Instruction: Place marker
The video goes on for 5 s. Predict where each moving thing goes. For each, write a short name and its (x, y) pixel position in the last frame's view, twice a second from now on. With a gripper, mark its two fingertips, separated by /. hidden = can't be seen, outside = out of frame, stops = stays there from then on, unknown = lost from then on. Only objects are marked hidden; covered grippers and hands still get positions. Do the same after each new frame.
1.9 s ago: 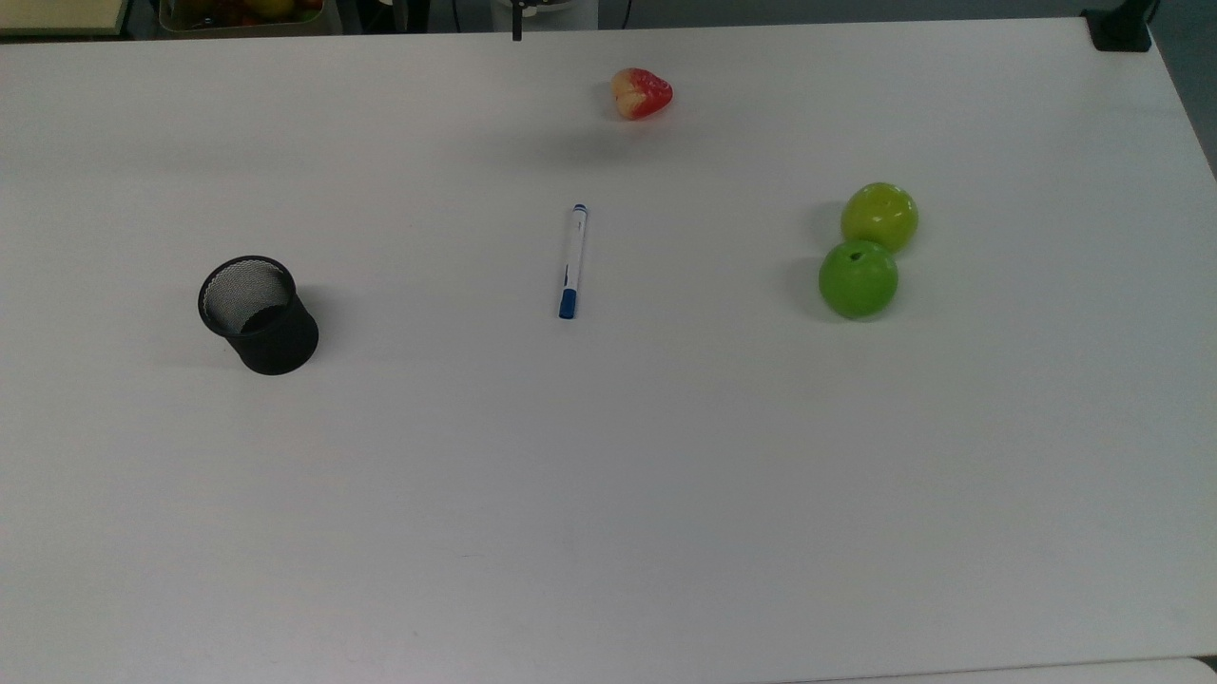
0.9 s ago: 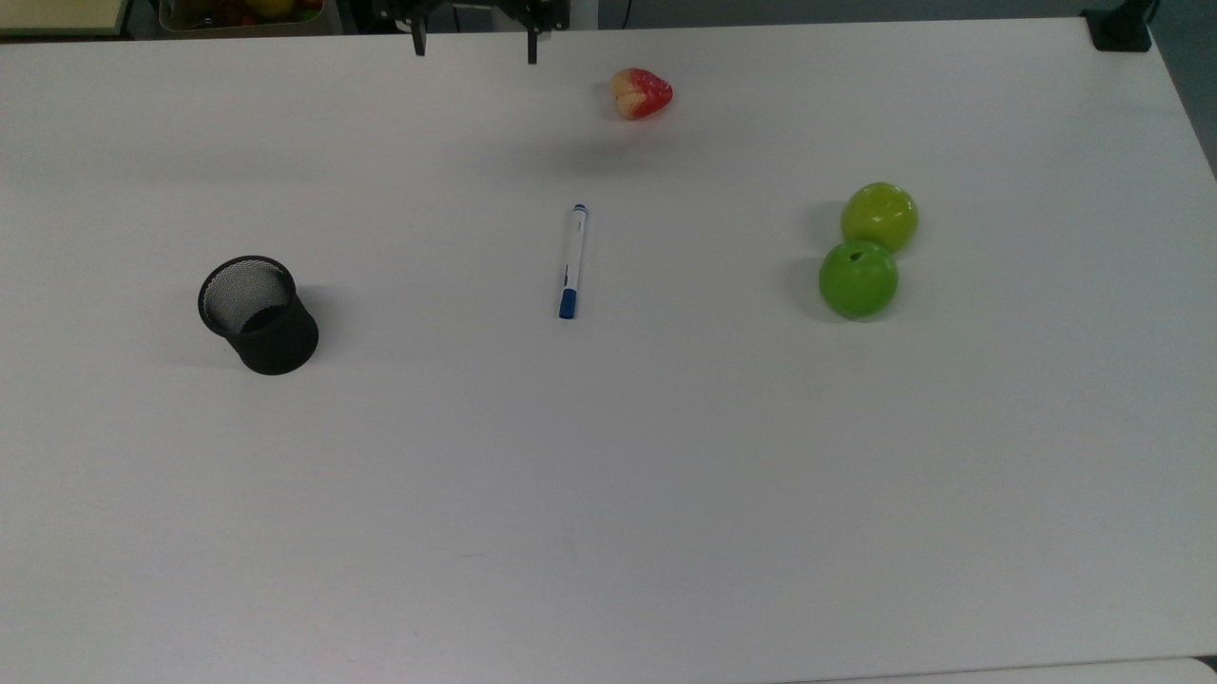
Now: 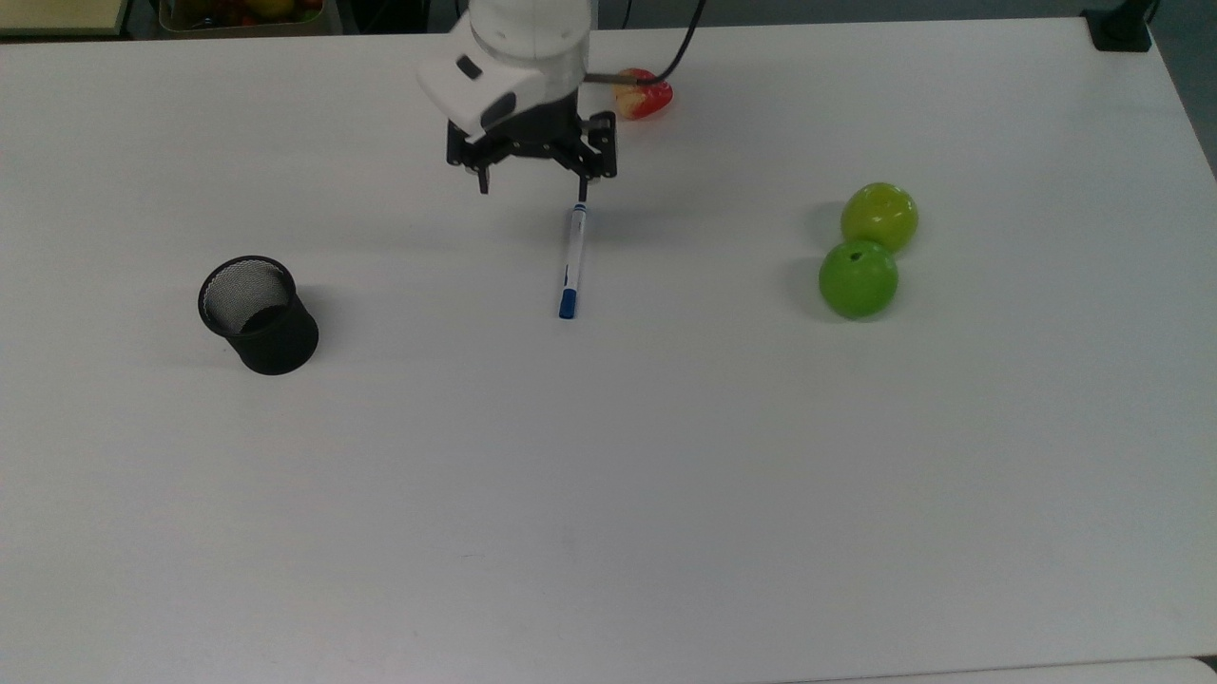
white marker with blue cap: (572, 260) (572, 260) (572, 260) (572, 260) (568, 260) (565, 260) (563, 251) (549, 192) (520, 150) (418, 142) (308, 164)
gripper: (488, 187)/(577, 194) (503, 234)/(586, 239) (512, 263)/(590, 267) (524, 279)/(590, 281) (546, 285)/(577, 286) (556, 286)/(570, 286) (555, 280)/(569, 281) (542, 224)/(559, 225) (514, 163)/(532, 165) (415, 163)/(433, 165) (269, 170)/(287, 173)

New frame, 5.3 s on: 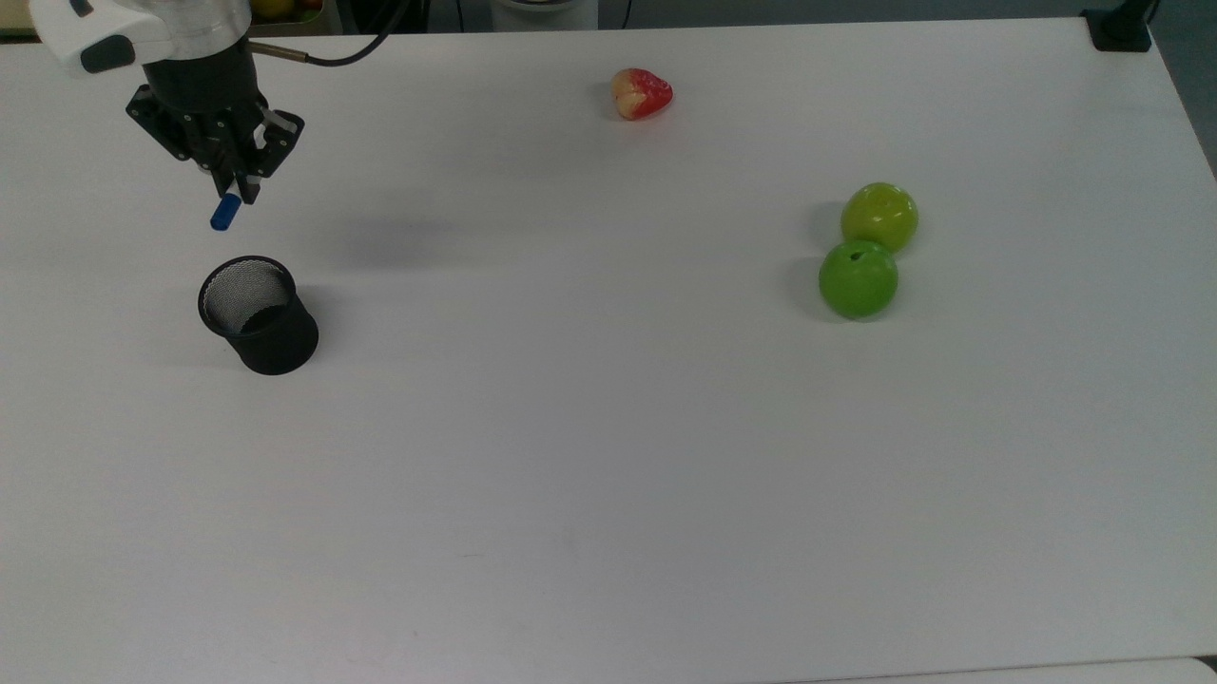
white marker with blue cap: (245, 181) (216, 235) (211, 277) (223, 308) (233, 319) (244, 316) (258, 317) stops
gripper: (230, 195)/(248, 198) (194, 249)/(213, 254) (193, 290)/(212, 294) (202, 330)/(220, 334) (215, 339)/(233, 343) (214, 338)/(238, 343) (193, 328)/(259, 344) (182, 318)/(277, 341) (262, 319)/(362, 334) (377, 234)/(478, 239) (430, 90)/(533, 91)

